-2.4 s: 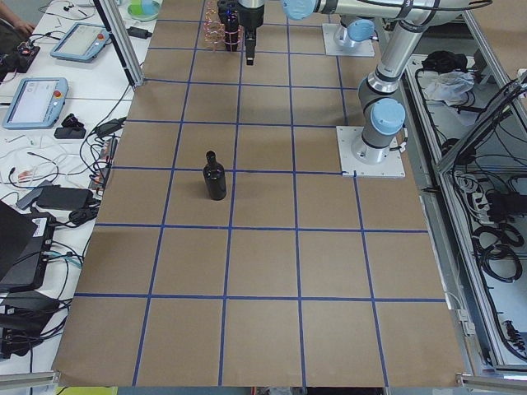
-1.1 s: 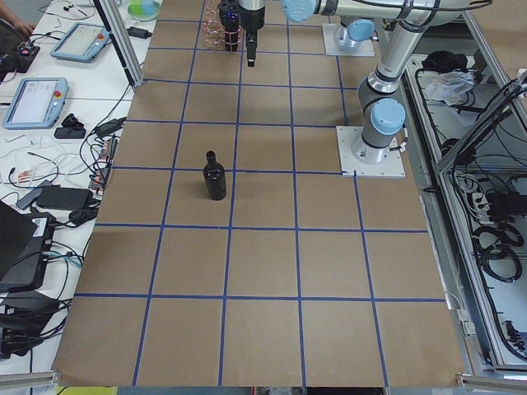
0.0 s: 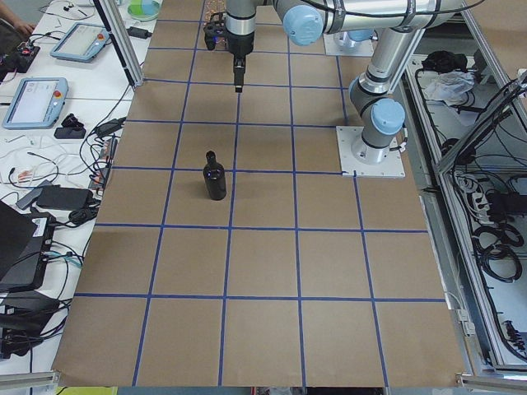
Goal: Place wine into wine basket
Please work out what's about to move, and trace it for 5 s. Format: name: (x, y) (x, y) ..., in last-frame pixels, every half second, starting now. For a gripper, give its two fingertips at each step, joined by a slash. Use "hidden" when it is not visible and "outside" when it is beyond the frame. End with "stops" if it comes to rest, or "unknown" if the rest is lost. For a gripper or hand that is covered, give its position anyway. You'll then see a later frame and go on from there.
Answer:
dark wine bottle: (215, 179) (215, 179) (215, 179) (215, 179) (215, 179) (215, 179) (215, 179) (215, 179) (215, 179) (213, 158) (216, 135)
robot's left gripper: (238, 93)/(239, 75) (223, 120)/(223, 99) (210, 144)/(209, 122) (205, 156)/(206, 134) (208, 163)/(209, 141) (213, 167)/(213, 146) (212, 171)/(213, 150) (212, 171)/(213, 154) (213, 167)/(213, 160) (211, 153)/(212, 146) (214, 113)/(214, 106)

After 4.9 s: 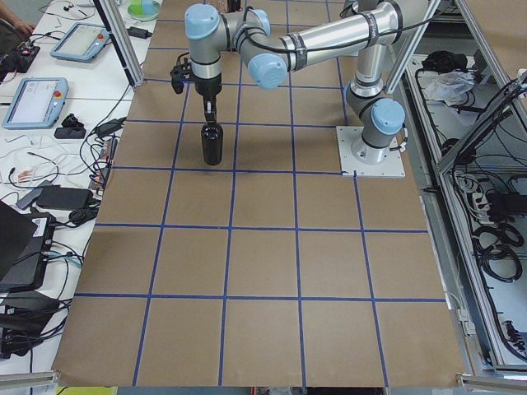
dark wine bottle: (212, 140) (229, 117) (247, 93) (261, 82) (270, 84) (273, 82) (275, 82) (278, 83) stops
robot's left gripper: (213, 123)/(213, 116) (225, 86)/(225, 80) (246, 69)/(246, 63) (263, 66)/(263, 60) (270, 68)/(270, 63) (272, 67)/(272, 62) (273, 69)/(274, 63) (274, 69)/(274, 63) (275, 67)/(275, 53) (260, 51)/(260, 35) (245, 58)/(246, 42)

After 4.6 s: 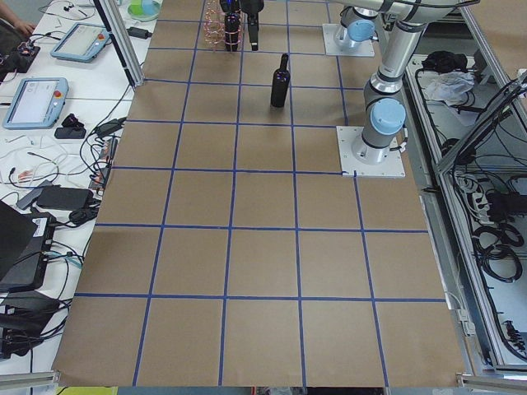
dark wine bottle: (280, 84) (280, 84) (279, 84) (279, 84) (279, 84) (279, 84) (279, 84) (278, 85) (276, 74) (269, 49) (260, 18)
robot's left gripper: (256, 51)/(256, 35) (245, 61)/(245, 46) (243, 64)/(244, 47) (246, 63)/(246, 46) stops
robot's right gripper: outside outside (263, 2)/outside (269, 37)/(272, 25) (270, 59)/(270, 46) (277, 64)/(275, 52) (280, 66)/(279, 55) (280, 65)/(280, 60) (276, 55)/(275, 51) (274, 23)/(273, 18) outside

